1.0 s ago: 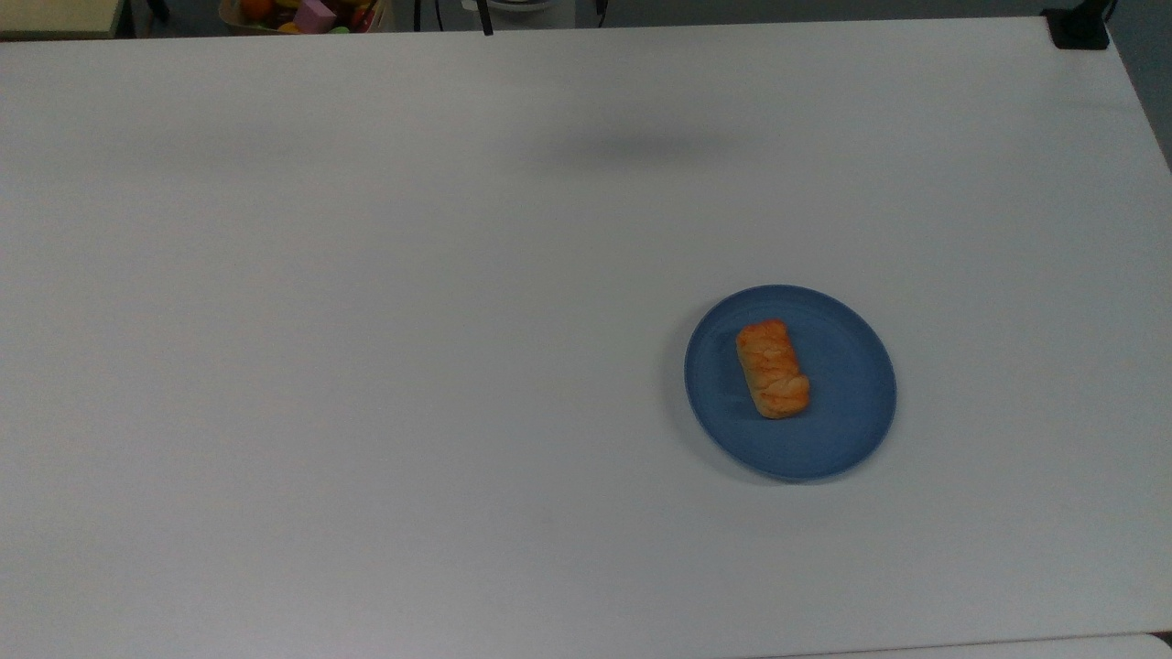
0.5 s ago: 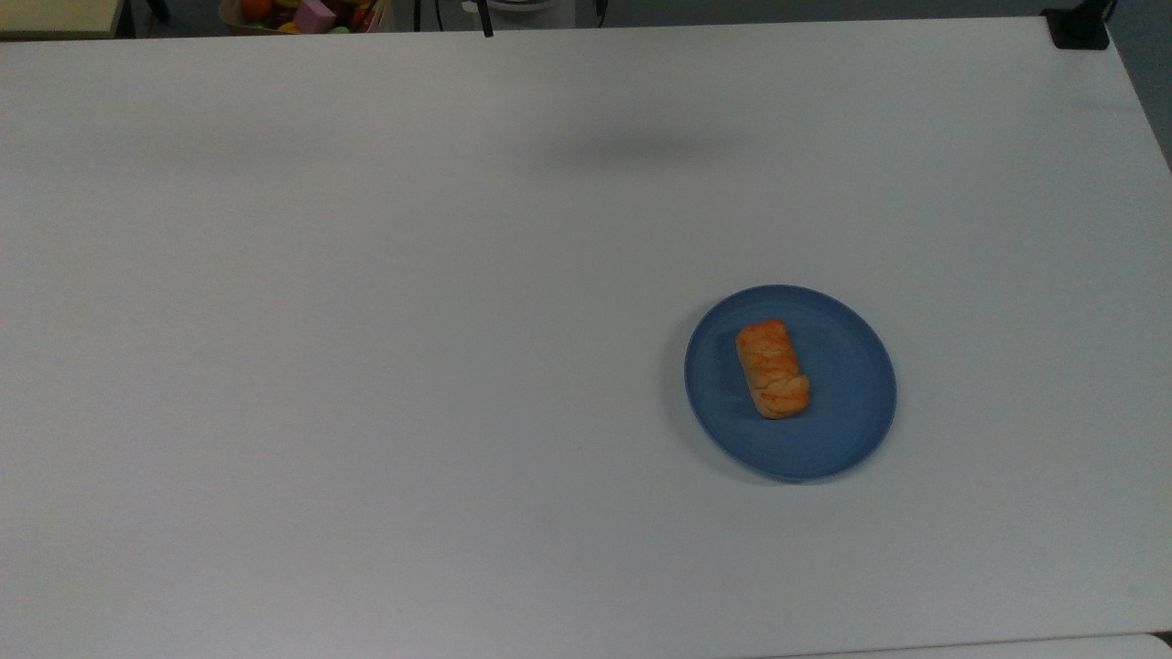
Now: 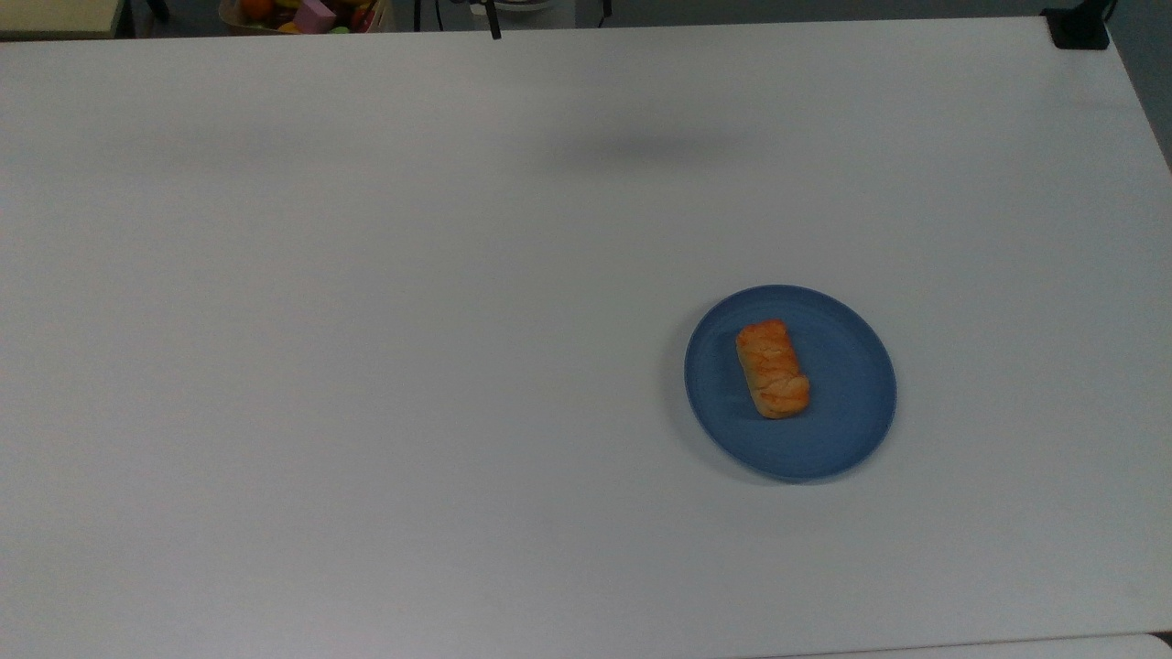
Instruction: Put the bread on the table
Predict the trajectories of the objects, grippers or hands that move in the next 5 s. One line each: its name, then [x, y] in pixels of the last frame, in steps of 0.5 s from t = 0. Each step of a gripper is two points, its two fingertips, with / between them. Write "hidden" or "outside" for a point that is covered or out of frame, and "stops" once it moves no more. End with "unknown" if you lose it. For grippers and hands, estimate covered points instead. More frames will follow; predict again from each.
golden bread roll: [773, 370] [773, 370] [773, 370] [773, 370] [773, 370] [773, 370] [773, 370] [772, 370] [770, 369] [779, 348] [739, 184]
gripper: [503, 33]/[603, 14] [533, 58]/[628, 36] [602, 113]/[699, 93] [654, 234]/[747, 215] [708, 308]/[794, 292] [727, 353]/[808, 335] [728, 372]/[805, 354] [736, 372]/[799, 357] [756, 372]/[779, 366] [767, 350]/[790, 344] [722, 188]/[752, 184]

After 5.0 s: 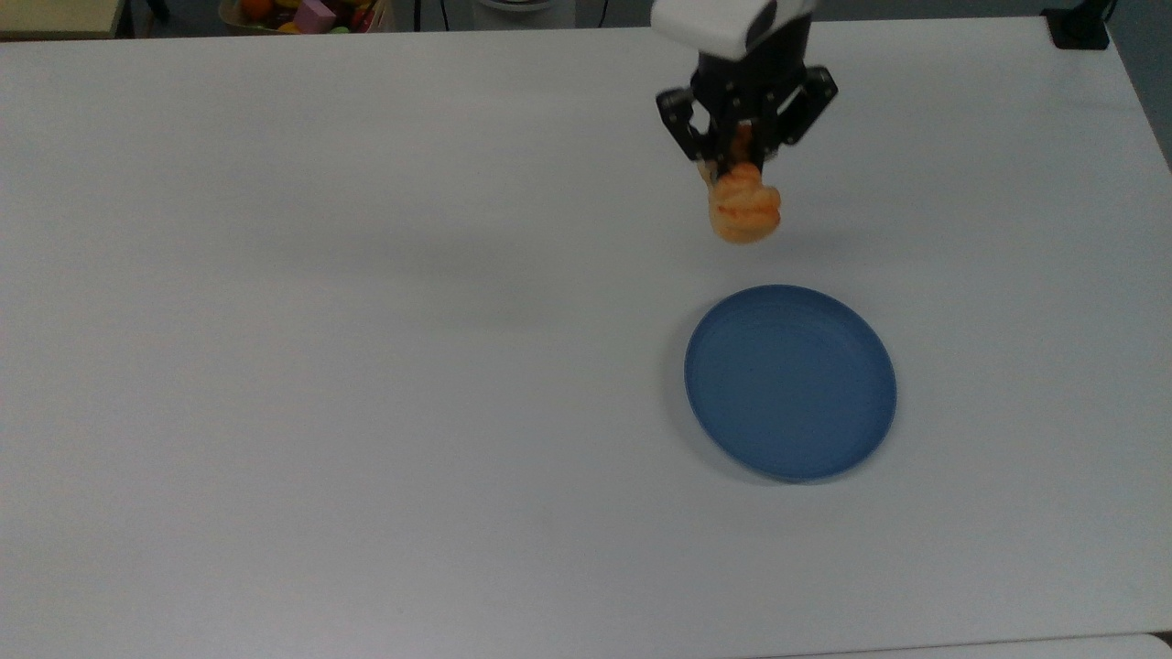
golden bread roll: [738, 181] [623, 37] [520, 35] [461, 102] [434, 163] stops
gripper: [721, 184]/[750, 179] [599, 12]/[630, 8] [488, 28]/[515, 22] [447, 101]/[471, 95] [420, 159]/[444, 156] [403, 167]/[442, 161] [363, 123]/[442, 117] [369, 46]/[463, 54] outside [493, 34]/[597, 26] [479, 42]/[583, 32]

